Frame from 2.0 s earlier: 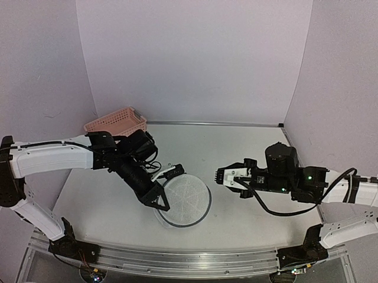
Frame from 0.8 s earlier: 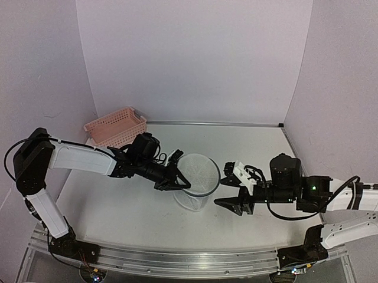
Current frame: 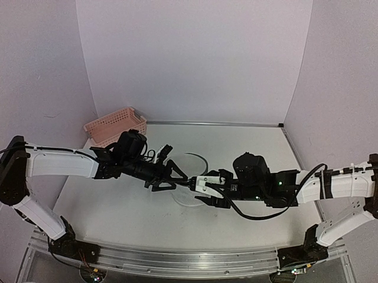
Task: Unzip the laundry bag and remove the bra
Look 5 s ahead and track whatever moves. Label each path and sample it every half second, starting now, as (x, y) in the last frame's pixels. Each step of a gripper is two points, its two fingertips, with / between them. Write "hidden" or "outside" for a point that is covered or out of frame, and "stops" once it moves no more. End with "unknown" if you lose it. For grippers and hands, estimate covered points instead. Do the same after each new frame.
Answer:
white mesh laundry bag: (190, 180) (189, 181) (188, 181) (188, 181) (188, 180) (187, 180) (188, 177) (190, 173) (193, 170) (201, 167) (206, 170)
orange bra with black straps: hidden hidden hidden hidden hidden hidden hidden hidden (188, 176) (194, 173) (197, 172)
robot's left gripper: (176, 186)/(187, 179) (172, 187)/(183, 180) (171, 188)/(182, 181) (170, 188)/(182, 181) (170, 188)/(182, 181) (158, 176)/(173, 171) (136, 159)/(153, 155) (147, 175)/(165, 175) (164, 178)/(182, 178) (173, 181)/(185, 182) (181, 180)/(181, 180)
robot's right gripper: (196, 197)/(198, 181) (188, 188)/(190, 175) (186, 187)/(188, 175) (186, 187)/(187, 175) (186, 181)/(187, 181) (187, 178)/(188, 178) (184, 158)/(184, 158) (186, 132)/(186, 132) (205, 120)/(205, 120) (222, 124)/(222, 124) (240, 129)/(241, 129)

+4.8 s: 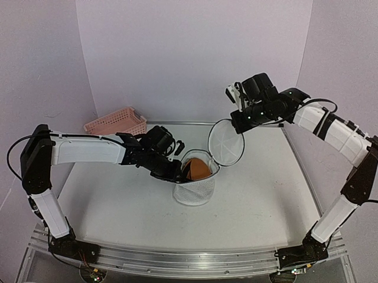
white mesh laundry bag: (205, 166) (208, 175) (208, 178) (200, 183) (200, 183) (197, 182) stops
robot's left gripper: (181, 178)/(182, 179) (181, 182)/(181, 182) (181, 183)/(181, 183) (178, 181)/(186, 184) (177, 162)/(192, 167) (141, 120)/(165, 120) (99, 112)/(121, 105) (86, 136)/(103, 127) (87, 144)/(99, 138) (92, 145)/(94, 143) (92, 149)/(93, 148)
robot's right gripper: (234, 124)/(234, 123) (245, 144)/(250, 143) (243, 139)/(254, 137) (247, 136)/(259, 135) (249, 137)/(261, 136) (251, 140)/(262, 139) (250, 143)/(262, 142) (247, 145)/(258, 144) (247, 145)/(258, 144) (247, 146)/(257, 145) (245, 148)/(254, 147)

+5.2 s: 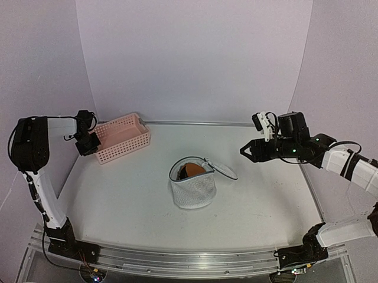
white mesh laundry bag: (196, 182) (196, 182) (196, 182) (196, 182) (196, 182) (196, 182) (196, 183) (197, 185) (199, 190) (202, 195) (203, 196)
pink plastic basket: (119, 139) (143, 146) (154, 149) (163, 152) stops
orange bra with black straps: (192, 173) (192, 173) (192, 173) (192, 173) (192, 173) (192, 173) (192, 174) (194, 176) (200, 183) (207, 190) (208, 192)
robot's left gripper: (93, 152)/(95, 151) (113, 159)/(115, 158) (130, 163)/(132, 162) (127, 165)/(137, 161) (131, 153)/(144, 147) (163, 163)/(179, 160) (171, 172)/(182, 170) (178, 172)/(179, 172) (187, 171)/(187, 171) (193, 180)/(194, 180) (195, 181)/(195, 181)
robot's right gripper: (241, 151)/(250, 150) (228, 162)/(238, 159) (225, 163)/(234, 159) (224, 163)/(234, 158) (212, 157)/(222, 153) (196, 161)/(202, 159) (195, 175)/(202, 172) (197, 183)/(202, 181) (205, 201)/(212, 197) (204, 186)/(218, 181) (197, 188)/(214, 183)

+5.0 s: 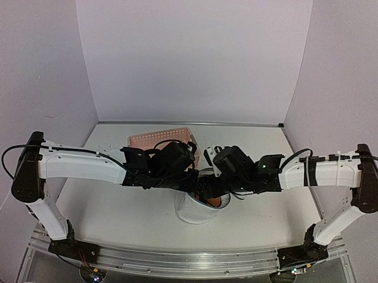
white mesh laundry bag: (203, 196) (202, 196) (202, 196) (203, 196) (204, 197) (205, 198) (197, 200) (188, 203) stops
orange bra with black straps: (208, 192) (207, 192) (209, 190) (210, 184) (213, 166) (209, 128) (181, 115) (159, 123) (160, 137) (169, 147) (175, 148)
grey bra: hidden hidden hidden hidden (201, 195) (200, 196) (190, 198) (180, 200) stops
robot's left gripper: (195, 181)/(195, 181) (193, 182)/(193, 182) (192, 182)/(192, 182) (191, 181)/(191, 181) (189, 184)/(189, 184) (186, 188)/(186, 188) (175, 190)/(175, 190) (162, 194)/(163, 194) stops
robot's right gripper: (197, 188)/(214, 183) (200, 187)/(207, 185) (206, 186)/(206, 186) (214, 175)/(214, 175) (218, 152)/(218, 152) (212, 111)/(212, 111) (180, 98)/(180, 98) (158, 110)/(159, 110) (161, 123)/(162, 123) (179, 143)/(179, 143) (181, 140)/(187, 141)

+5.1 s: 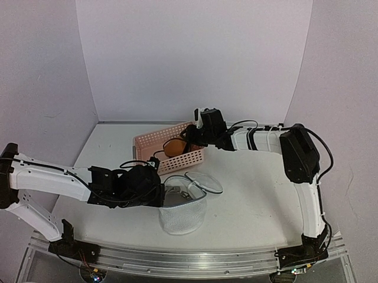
white mesh laundry bag: (187, 202) (187, 202) (187, 202) (187, 204) (188, 204) (190, 204) (192, 203) (194, 203) (200, 207) (205, 212) (205, 214)
pink plastic basket: (168, 150) (173, 149) (175, 151) (178, 155) (179, 156) stops
orange bra with black straps: (176, 148) (178, 148) (176, 152) (178, 155) (180, 156) stops
grey bra: (178, 200) (178, 200) (178, 200) (179, 200) (181, 200) (183, 200) (185, 200) (188, 200) (196, 205) (203, 211) (204, 212)
robot's left gripper: (163, 193)/(163, 193) (164, 193)/(164, 193) (164, 193)/(164, 193) (164, 193)/(164, 193) (167, 192)/(167, 192) (169, 192)/(169, 192) (173, 190)/(173, 190) (176, 190)/(177, 190) (185, 192)/(185, 192) (190, 197)/(190, 197) (192, 199)/(192, 199)
robot's right gripper: (182, 135)/(188, 137) (184, 129)/(190, 131) (188, 139)/(194, 141) (191, 148)/(197, 150) (200, 157)/(200, 157) (200, 148)/(201, 148) (200, 139)/(210, 141) (208, 156)/(219, 156) (202, 186)/(212, 183) (195, 199)/(206, 193) (197, 205)/(211, 197)

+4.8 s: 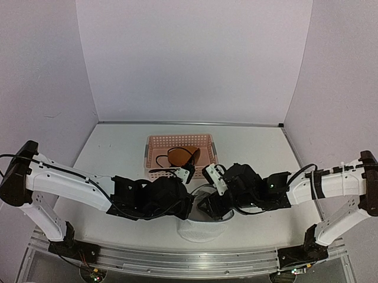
white mesh laundry bag: (204, 213) (203, 213) (199, 212) (203, 211) (210, 209) (215, 214) (211, 213) (203, 213) stops
grey bra: (203, 212) (202, 212) (198, 212) (202, 210) (207, 206) (212, 205) (210, 206) (205, 210) (207, 212) (204, 215) (203, 216)
robot's left gripper: (192, 198)/(192, 198) (192, 199)/(192, 199) (192, 199)/(192, 199) (188, 195)/(188, 195) (193, 193)/(194, 193) (201, 192)/(201, 192) (193, 195)/(193, 195) (192, 196)/(192, 196) (193, 198)/(193, 199) (194, 201)/(194, 201) (193, 202)/(193, 202)
robot's right gripper: (199, 206)/(211, 198) (191, 204)/(205, 196) (190, 200)/(191, 200) (196, 201)/(196, 201) (206, 194)/(206, 194) (213, 186)/(213, 185) (211, 192)/(218, 188) (206, 204)/(215, 197) (199, 215)/(212, 208) (188, 215)/(202, 211) (192, 210)/(192, 210)

